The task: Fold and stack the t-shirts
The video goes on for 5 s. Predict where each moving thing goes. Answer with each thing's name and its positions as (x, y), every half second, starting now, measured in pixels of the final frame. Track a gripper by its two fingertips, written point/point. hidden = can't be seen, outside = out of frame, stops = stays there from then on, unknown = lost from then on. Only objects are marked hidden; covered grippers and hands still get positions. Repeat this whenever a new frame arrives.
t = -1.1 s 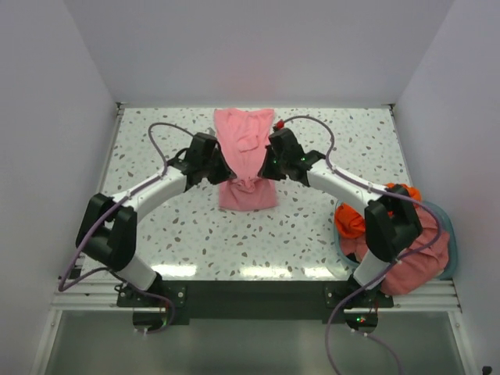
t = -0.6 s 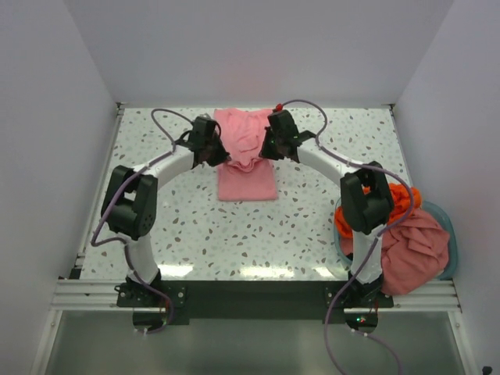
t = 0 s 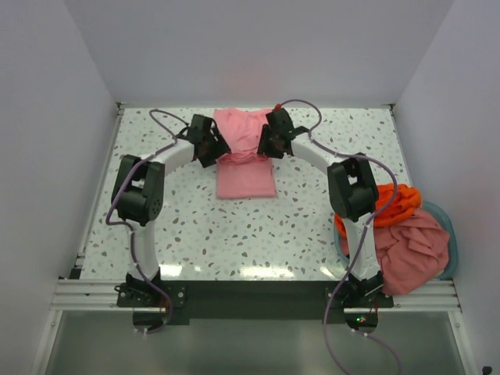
pink t-shirt: (245, 153) (245, 153) (245, 153) (245, 158) (249, 194) (250, 181) (249, 174) (247, 167) stops
robot's left gripper: (216, 162)/(230, 152) (202, 174)/(223, 161) (214, 198)/(227, 191) (222, 202)/(222, 202) (220, 236)/(220, 236) (229, 196)/(229, 195) (222, 162)/(222, 162) (222, 143)/(222, 143) (211, 143)/(233, 133) (210, 165)/(232, 160) (220, 165)/(226, 164)
robot's right gripper: (258, 153)/(268, 155) (260, 172)/(283, 176) (266, 191)/(276, 193) (272, 200)/(272, 200) (283, 236)/(283, 236) (280, 194)/(280, 194) (275, 160)/(275, 160) (273, 145)/(273, 145) (264, 139)/(285, 145) (274, 166)/(297, 172) (283, 176)/(306, 181)

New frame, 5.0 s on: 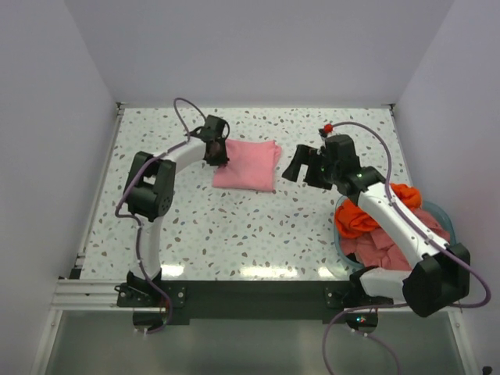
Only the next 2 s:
pink t-shirt: (246, 165) (227, 163) (188, 156) (166, 150) (152, 147)
robot's left gripper: (222, 165)/(225, 164) (203, 157)/(203, 157) (150, 150)/(150, 150) (128, 141)/(128, 141) (108, 141)/(133, 141)
robot's right gripper: (284, 175)/(306, 180) (285, 179)/(308, 182) (285, 186)/(309, 187) (283, 184)/(307, 186) (284, 180)/(308, 182)

